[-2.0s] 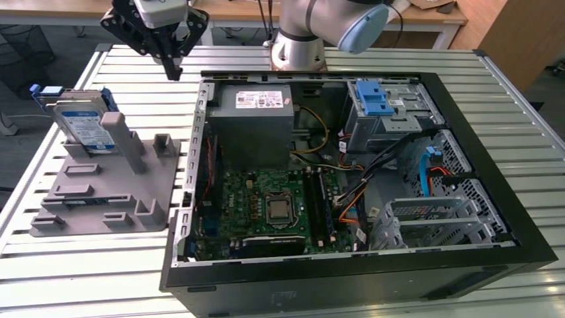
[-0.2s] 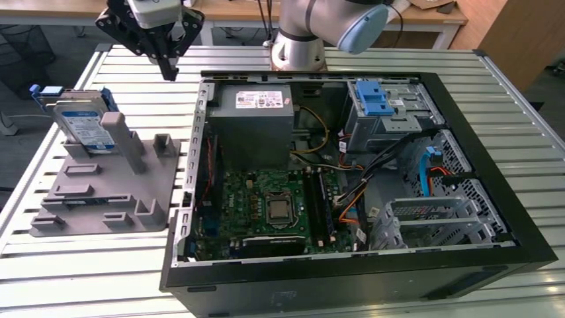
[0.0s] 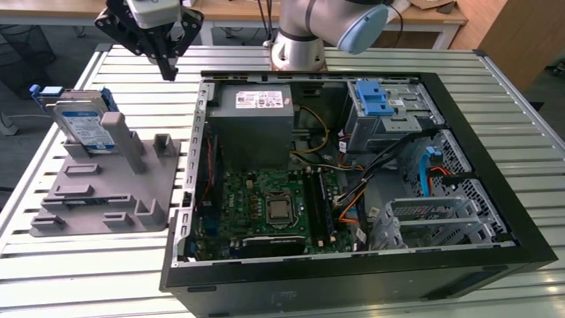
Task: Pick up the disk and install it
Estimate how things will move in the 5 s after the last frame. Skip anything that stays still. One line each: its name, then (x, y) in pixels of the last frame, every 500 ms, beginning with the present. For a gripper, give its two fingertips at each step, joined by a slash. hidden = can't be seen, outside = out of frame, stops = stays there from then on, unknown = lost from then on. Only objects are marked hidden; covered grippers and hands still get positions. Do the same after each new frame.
black two-finger gripper: (166, 79)/(171, 79) (164, 79)/(169, 79) (157, 79)/(162, 79) (148, 78)/(154, 78) (141, 78)/(147, 78) (139, 78)/(145, 78) (132, 78)/(138, 78) (127, 79)/(132, 79) (125, 79)/(130, 79) stops

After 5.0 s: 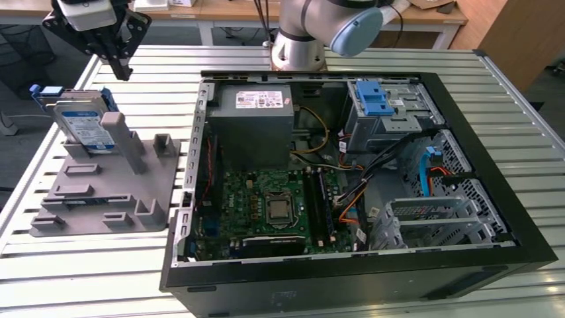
black two-finger gripper: (121, 79)/(126, 79) (117, 79)/(122, 80) (110, 80)/(115, 80) (104, 80)/(109, 80) (103, 80)/(108, 81) (98, 81)/(103, 81) (87, 82)/(92, 82) (74, 82)/(80, 82) (67, 83)/(72, 83) stops

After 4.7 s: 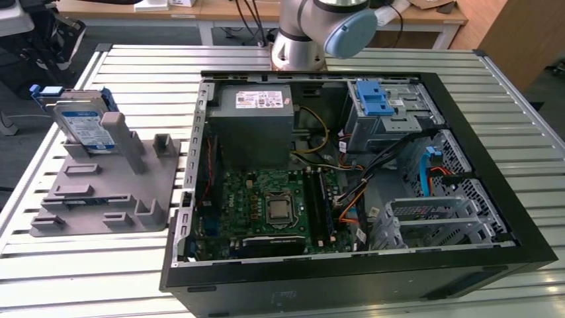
black two-finger gripper: (64, 83)/(69, 83) (64, 83)/(69, 83) (61, 83)/(66, 83) (55, 84)/(60, 84) (46, 83)/(52, 83) (41, 83)/(46, 83) stops

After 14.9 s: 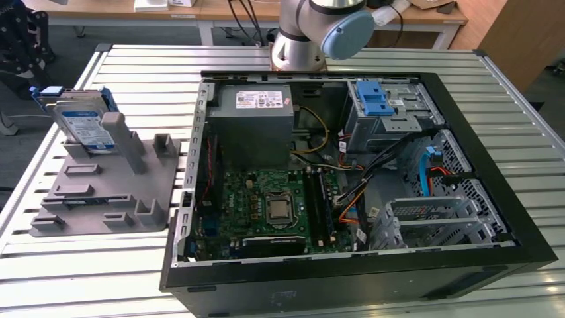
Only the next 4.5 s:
black two-finger gripper: (42, 88)/(45, 86) (42, 89)/(45, 86) (41, 91)/(46, 85) (39, 95)/(48, 82) (37, 99)/(50, 81) stops

